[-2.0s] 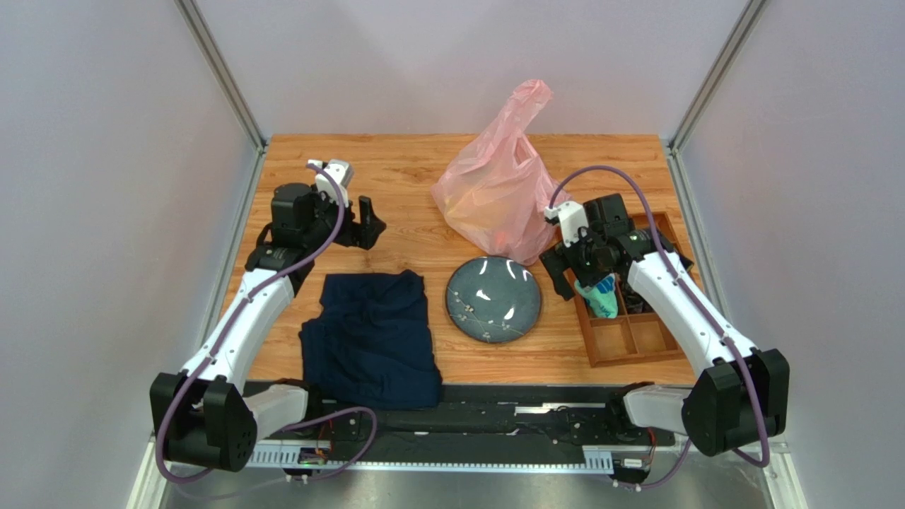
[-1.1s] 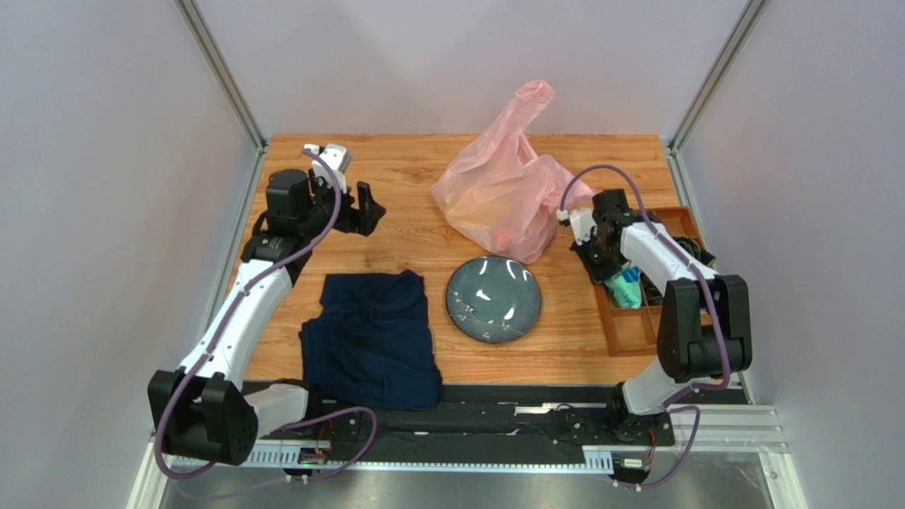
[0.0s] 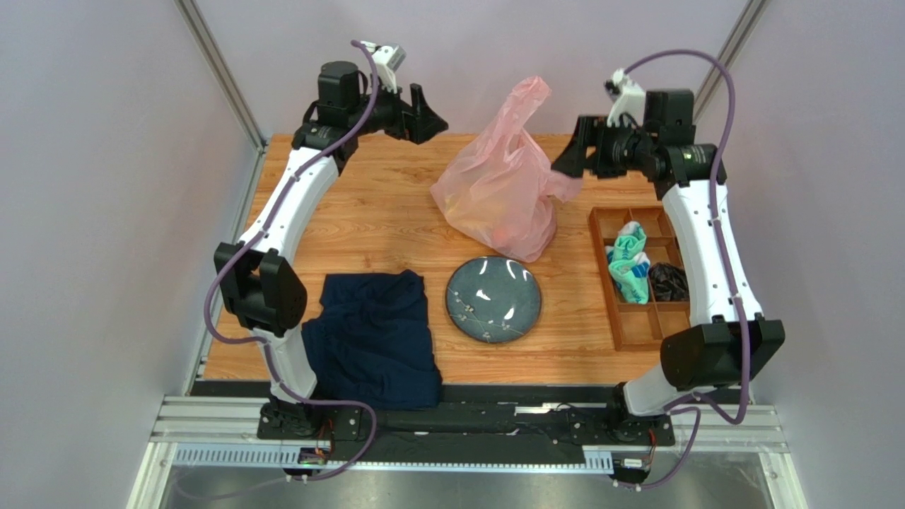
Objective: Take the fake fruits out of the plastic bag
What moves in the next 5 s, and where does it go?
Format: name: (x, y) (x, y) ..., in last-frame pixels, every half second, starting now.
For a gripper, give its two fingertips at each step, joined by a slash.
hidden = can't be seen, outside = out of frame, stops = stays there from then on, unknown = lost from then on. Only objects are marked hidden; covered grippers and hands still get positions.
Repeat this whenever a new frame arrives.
pink plastic bag: (502, 184) (502, 186) (502, 186) (502, 184) (497, 188) (486, 202) (489, 197) (491, 194) (491, 194) (487, 188) (463, 150)
robot's left gripper: (421, 114)/(447, 123) (404, 132)/(432, 146) (396, 151)/(425, 166) (397, 153)/(425, 168) (390, 152)/(420, 171) (373, 149)/(406, 172) (376, 133)/(411, 148) (435, 99)/(463, 105) (469, 112)/(469, 112) (452, 113)/(452, 113) outside
robot's right gripper: (553, 167)/(580, 166) (507, 96)/(534, 98) (499, 95)/(528, 96) (529, 74)/(562, 77) (503, 95)/(503, 95) (379, 147)/(400, 142) (491, 115)/(527, 113) (569, 160)/(611, 166) (554, 188)/(584, 203) (557, 164)/(557, 164) (511, 45)/(511, 45)

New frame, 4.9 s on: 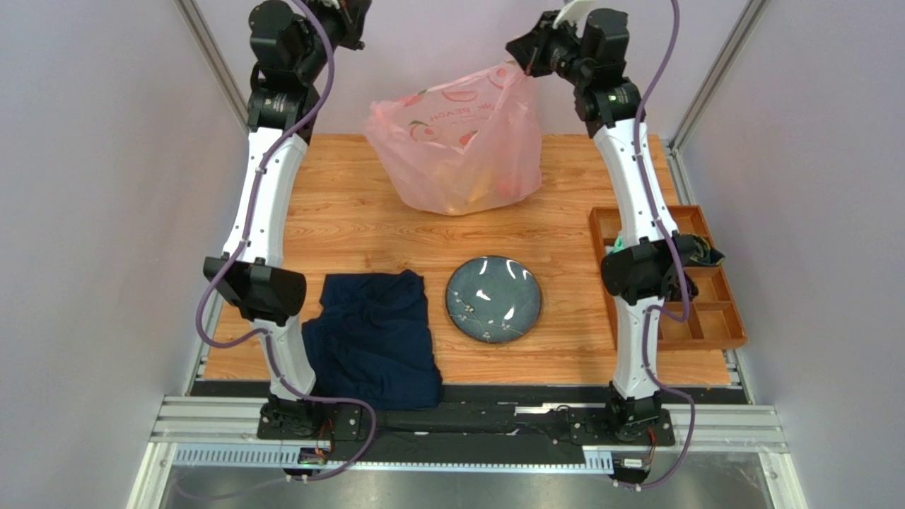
pink plastic bag: (461, 146) (483, 186) (491, 195) (493, 195) (489, 199) (488, 202) (488, 200) (488, 199) (488, 198) (488, 196) (495, 195)
oblong yellow fruit: hidden (503, 194) (502, 205) (502, 205) (501, 208) (502, 209) (502, 209) (502, 208) (503, 204) (494, 214) (505, 266)
robot's left gripper: outside (375, 141)/(405, 155) (431, 199)/(458, 212) (437, 216)/(437, 216) (437, 211)/(437, 211) (438, 222)/(438, 222) (439, 223)/(439, 223) (439, 223)/(439, 223) (440, 225)/(440, 225) (444, 217)/(444, 217) (445, 216)/(445, 216)
robot's right gripper: (515, 44)/(515, 44) (541, 171)/(541, 171) (540, 190)/(540, 190) (560, 159)/(590, 150) (492, 198)/(496, 195) (518, 235)/(524, 232) (493, 215)/(516, 206) (494, 213)/(516, 205) (500, 211)/(511, 206) (491, 206)/(501, 198) (525, 288)/(527, 273)

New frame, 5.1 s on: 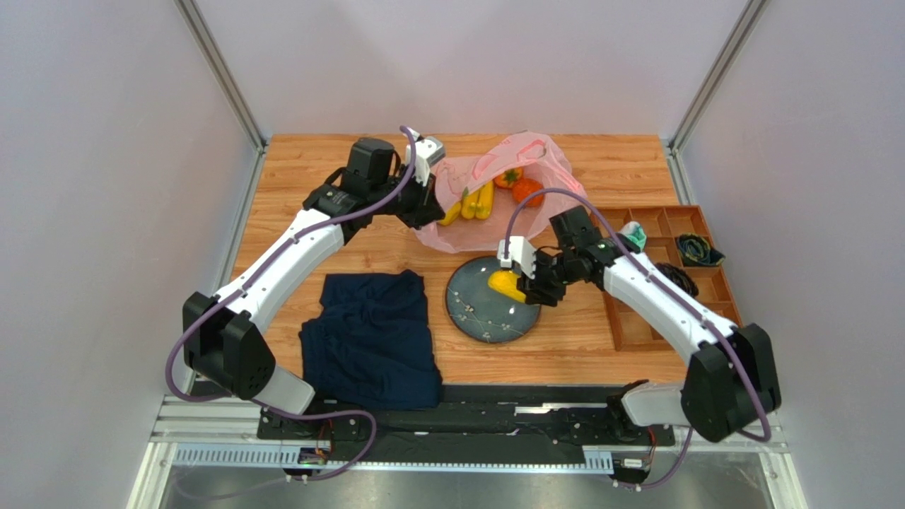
small yellow banana bunch: (478, 201) (478, 202) (476, 205) (475, 206) (475, 205) hidden (477, 208) (467, 204) (461, 251) (451, 269) (454, 280)
red-yellow fruit: (509, 175) (509, 175) (511, 177) hidden hidden hidden hidden hidden (490, 184) stops
robot's right gripper: (527, 300)/(528, 285) (514, 292)/(521, 270) (496, 230)/(513, 199) (475, 229)/(493, 210) (469, 205)/(484, 189) (472, 212)/(475, 208) (471, 208)/(473, 205) (465, 223)/(467, 220) (461, 270)/(462, 267) (447, 291)/(448, 287) (454, 299)/(456, 297)

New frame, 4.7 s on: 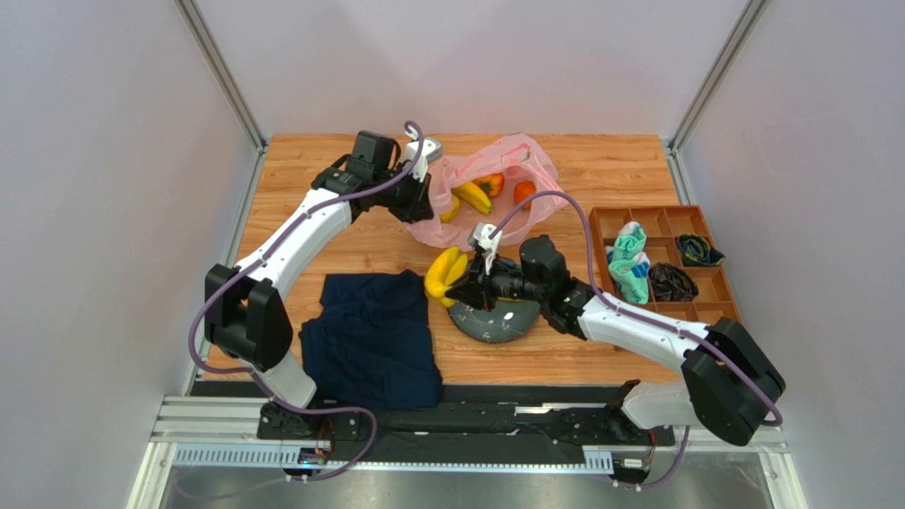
small yellow banana bunch: (445, 276) (461, 285) (461, 291) (473, 299) (459, 281) (461, 280) (437, 277) (445, 277) (454, 281) (463, 291) (471, 299)
robot's left gripper: (433, 216)/(433, 216) (431, 218)/(431, 218) (428, 222)/(428, 222) (423, 209)/(423, 209) (421, 207)/(421, 207) (419, 207)/(419, 207) (417, 209)/(417, 209) stops
robot's right gripper: (445, 292)/(447, 289) (459, 304)/(460, 301) (458, 307)/(470, 288) (453, 312)/(458, 287) (481, 331)/(472, 305) (488, 321)/(482, 310) (465, 314)/(464, 309) (455, 310)/(457, 305) (451, 302)/(455, 299) (451, 310)/(464, 298) (444, 310)/(468, 283)

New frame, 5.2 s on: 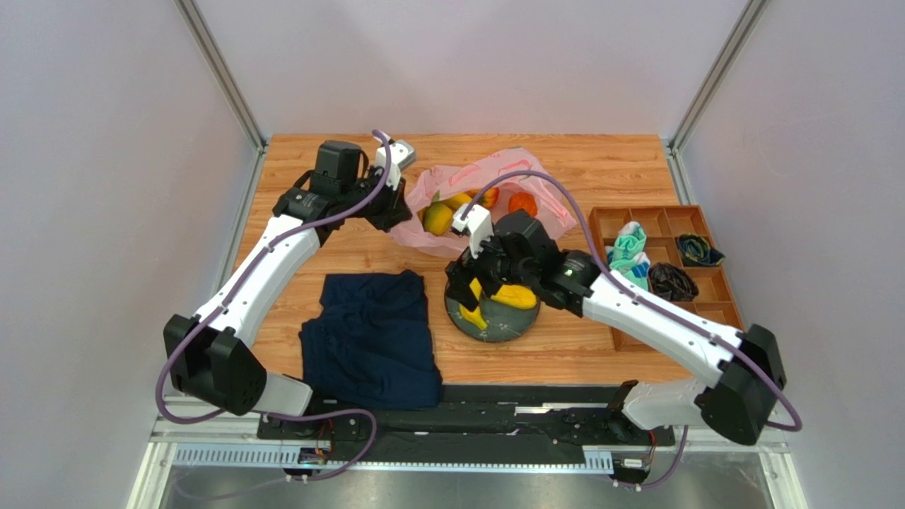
pink plastic bag: (486, 204) (484, 205) (472, 227) (462, 223) (457, 218) (459, 215) (466, 211) (472, 205) (473, 200) (474, 196) (471, 191)
large yellow banana bunch: (461, 206) (461, 206) hidden (462, 211) hidden (452, 211) (454, 207) (461, 211) (475, 246) (480, 280) (468, 268)
green-yellow mango: (437, 218) (437, 218) hidden (436, 221) (435, 220) (445, 225) (458, 227) (467, 218) (474, 211) stops
robot's left gripper: (411, 215)/(411, 215) (414, 214)/(414, 214) (395, 275)/(395, 275) (400, 241)/(400, 241) (405, 231)/(405, 231) (409, 220)/(409, 220) (416, 207)/(416, 207) (417, 195)/(417, 195) (417, 194)/(417, 194) stops
robot's right gripper: (448, 293)/(471, 264) (479, 247)/(493, 234) (487, 258)/(497, 247) (458, 219)/(472, 204) (470, 222)/(484, 207) (477, 215)/(480, 211) (479, 207)/(483, 202) (497, 222)/(501, 217) (515, 273)/(517, 266) (515, 277)/(516, 270) (503, 251)/(503, 244)

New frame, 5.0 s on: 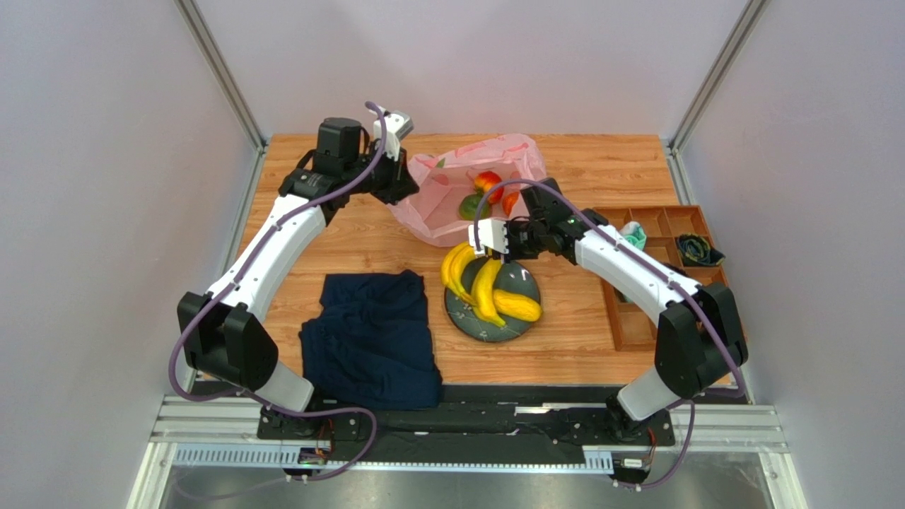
oblong yellow fruit: (516, 305) (522, 298) (522, 298) (532, 315) (573, 341) (601, 345) (585, 342) stops
small yellow banana bunch: (488, 293) (500, 297) (501, 302) (505, 326) (503, 335) (500, 335) (498, 334) (502, 329) (514, 310) (511, 293) (505, 290)
large yellow banana bunch: (468, 267) (471, 271) (467, 281) (474, 287) stops
robot's left gripper: (419, 188)/(419, 188) (419, 189)/(419, 189) (419, 190)/(419, 190) (419, 196)/(419, 196) (420, 196)/(420, 196) (419, 198)/(419, 198) (413, 203)/(413, 203) stops
robot's right gripper: (503, 250)/(503, 244) (504, 252)/(502, 245) (498, 260)/(495, 254) (504, 286)/(493, 251) (515, 285)/(515, 244) (529, 328)/(515, 292) (516, 326)/(504, 311) (508, 329)/(502, 321) (538, 307)/(531, 297) (526, 293)/(526, 283) (513, 291)/(517, 281)

